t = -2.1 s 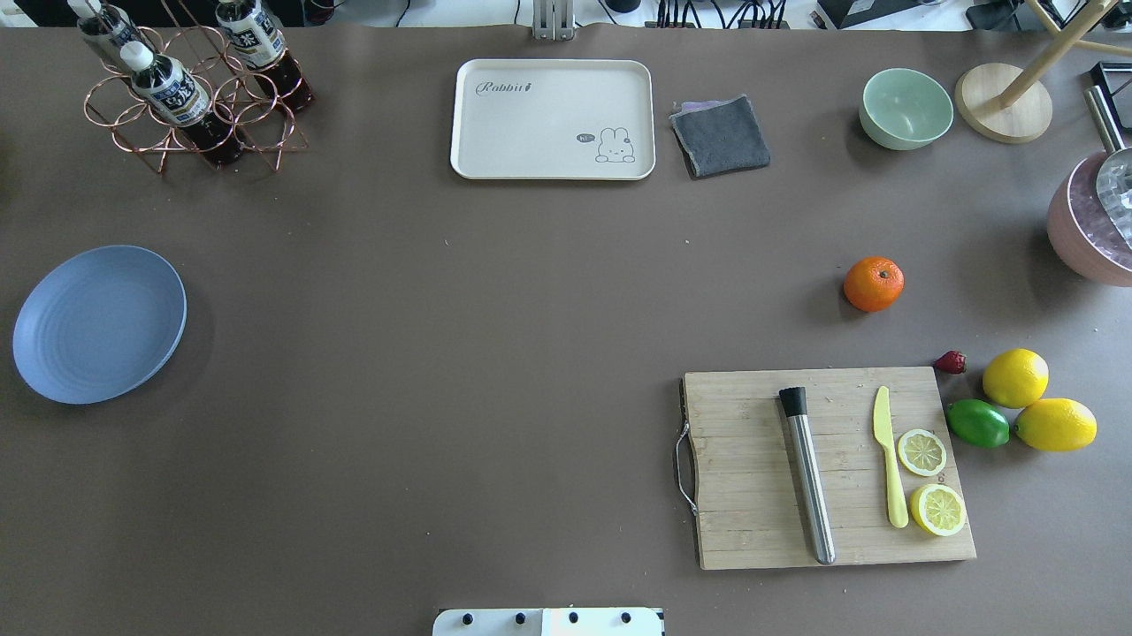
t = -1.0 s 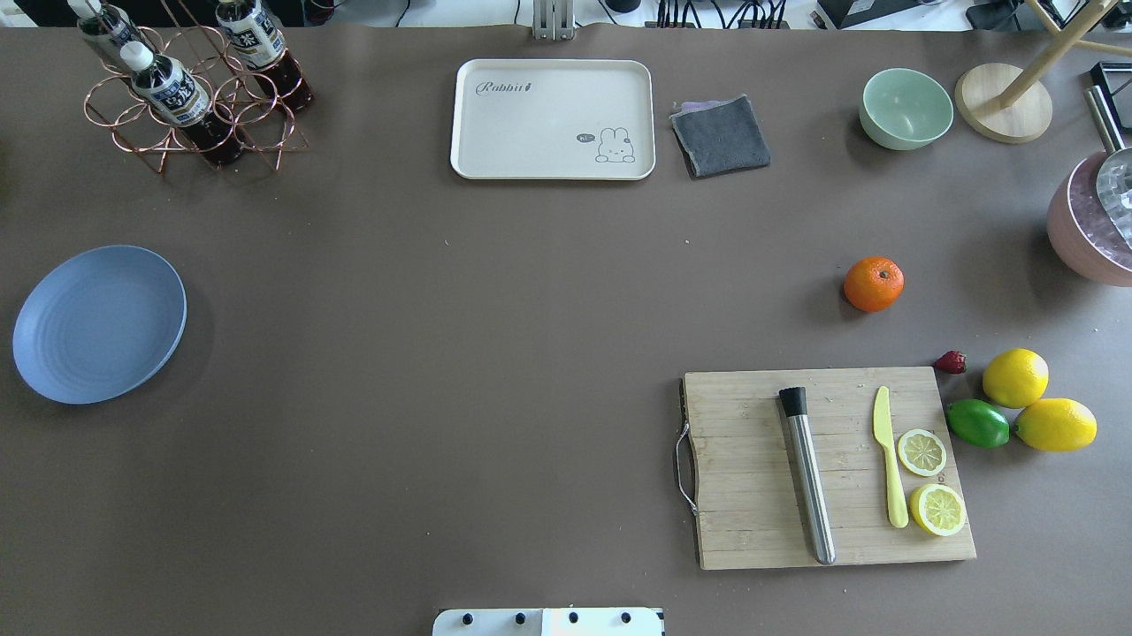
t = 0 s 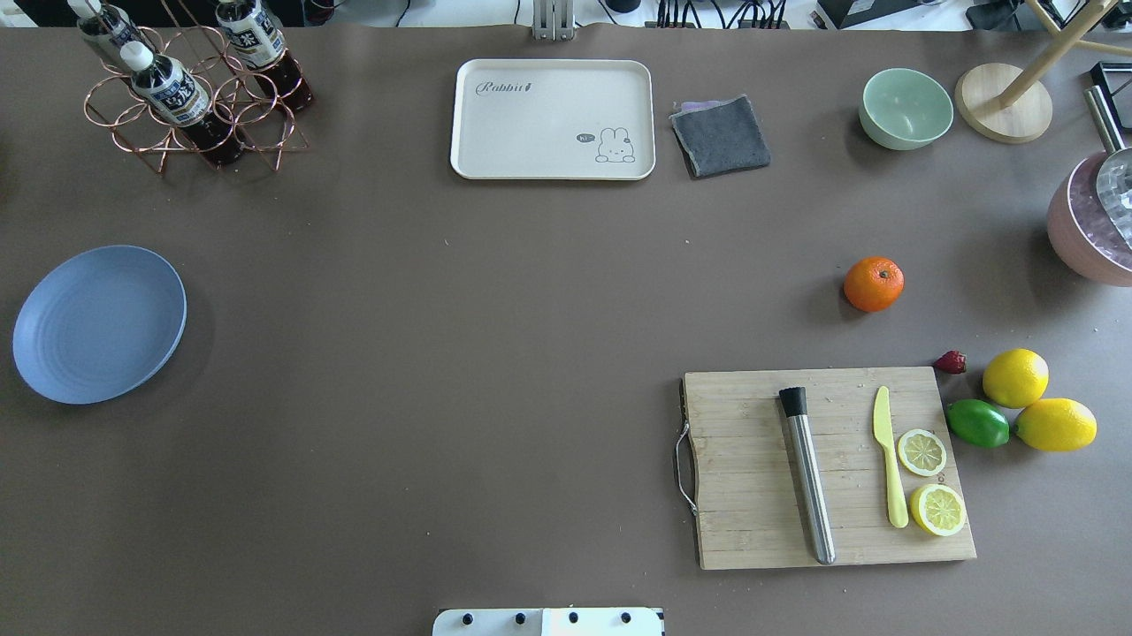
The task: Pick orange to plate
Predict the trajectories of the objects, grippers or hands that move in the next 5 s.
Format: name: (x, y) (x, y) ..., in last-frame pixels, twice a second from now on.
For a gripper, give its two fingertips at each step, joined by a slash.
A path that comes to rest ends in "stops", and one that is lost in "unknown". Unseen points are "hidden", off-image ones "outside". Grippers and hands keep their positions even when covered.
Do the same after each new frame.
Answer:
robot's left gripper: outside outside outside outside outside outside outside outside outside/(50, 296) (19, 305)/(64, 312) (46, 316)/(56, 318)

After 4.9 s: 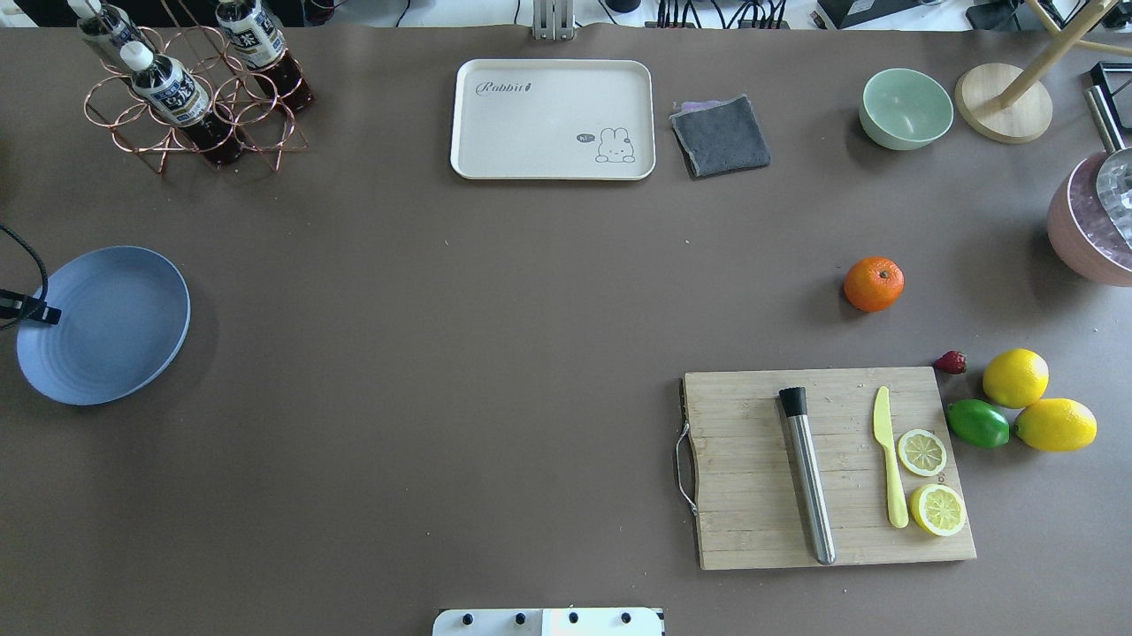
blue plate: (104, 325) (118, 321) (176, 277) (293, 254) (442, 285) (569, 337) (586, 360) (559, 331) stops
orange: (874, 284) (874, 284) (874, 284) (874, 284) (874, 284) (874, 284) (874, 284) (874, 284) (874, 284) (862, 279) (821, 260)
robot's left gripper: (41, 314)/(59, 318) (52, 310)/(57, 311) (91, 254)/(94, 254) (212, 261)/(214, 260) (371, 300)/(373, 299) (495, 360)/(497, 359) (508, 379)/(511, 378) (482, 350)/(485, 349) (458, 343)/(481, 332) (433, 340)/(485, 312) (403, 307)/(457, 281)
robot's right gripper: outside outside outside (1043, 168)/(1105, 163) (885, 205)/(946, 198) (850, 233)/(911, 225) (857, 251)/(918, 244) (856, 259)/(916, 252) (850, 273)/(909, 264) (839, 285)/(894, 275) (816, 267)/(863, 258)

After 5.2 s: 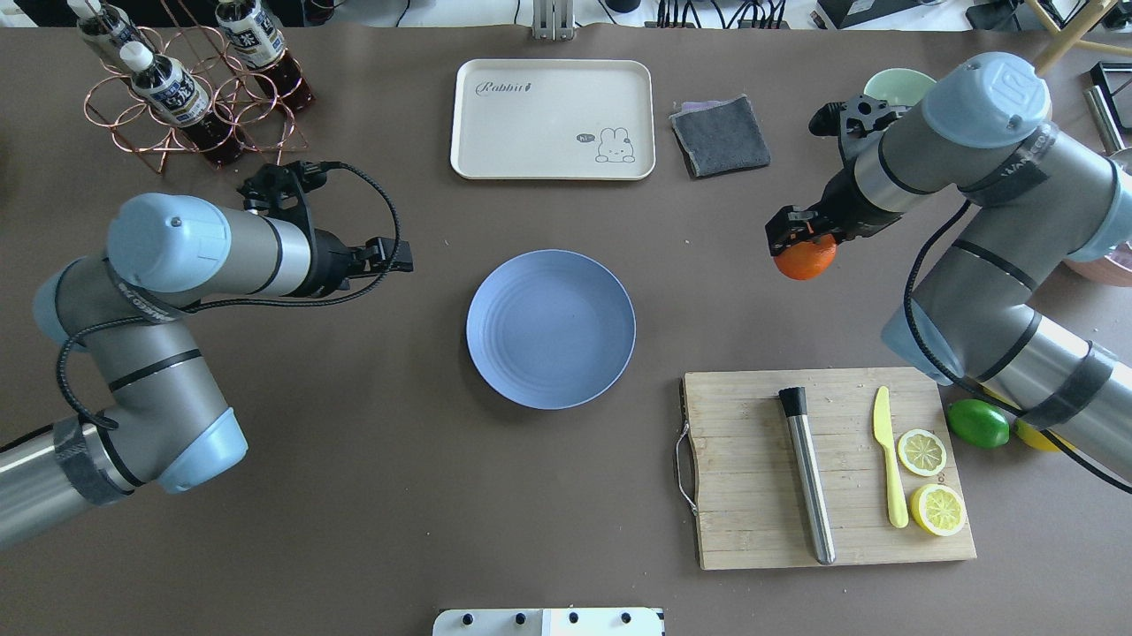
orange: (805, 253) (686, 289) (593, 321) (558, 337) (547, 335) stops
robot's left gripper: (351, 281)/(408, 265) (169, 212)/(232, 212) (41, 204)/(105, 206) (9, 208)/(72, 207) (5, 214)/(68, 212) outside/(59, 221) outside outside outside outside outside
robot's right gripper: (772, 251)/(820, 245) (632, 268)/(683, 264) (556, 321)/(608, 317) (529, 334)/(580, 331) (518, 321)/(579, 316) (559, 243)/(626, 246) (744, 187)/(810, 204) (964, 196)/(1028, 196) outside outside outside

